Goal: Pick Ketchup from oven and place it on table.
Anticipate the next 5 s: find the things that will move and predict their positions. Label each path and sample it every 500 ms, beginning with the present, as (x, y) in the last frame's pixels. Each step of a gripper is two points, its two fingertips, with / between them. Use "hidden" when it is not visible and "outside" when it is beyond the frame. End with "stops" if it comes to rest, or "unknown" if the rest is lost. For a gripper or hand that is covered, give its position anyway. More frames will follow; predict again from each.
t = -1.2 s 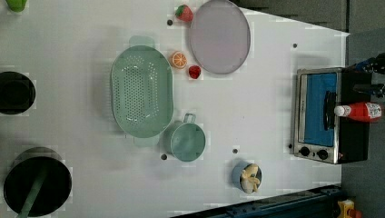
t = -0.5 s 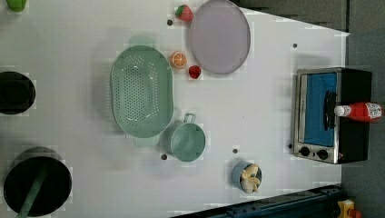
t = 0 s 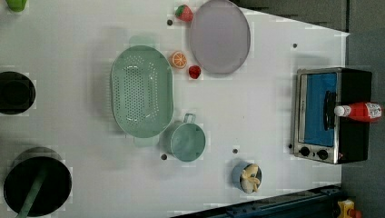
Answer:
red ketchup bottle: (360, 111) (360, 111) (360, 111) (359, 109) (359, 111) hidden hidden hidden (360, 100) (299, 108) (265, 122)
black robot gripper: outside outside (377, 108)/(382, 134) (360, 99)/(362, 124) (360, 102)/(361, 123) outside outside outside outside (296, 89)/(312, 109) (263, 106)/(278, 121)

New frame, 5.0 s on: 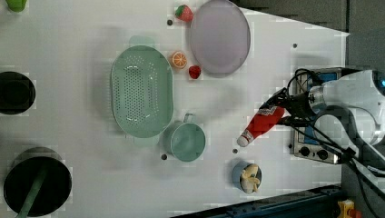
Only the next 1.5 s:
red ketchup bottle: (262, 123) (254, 121) stops
black robot gripper: (260, 107)/(276, 122) (252, 107)/(267, 124) (271, 95)/(287, 117) (304, 75)/(319, 102)

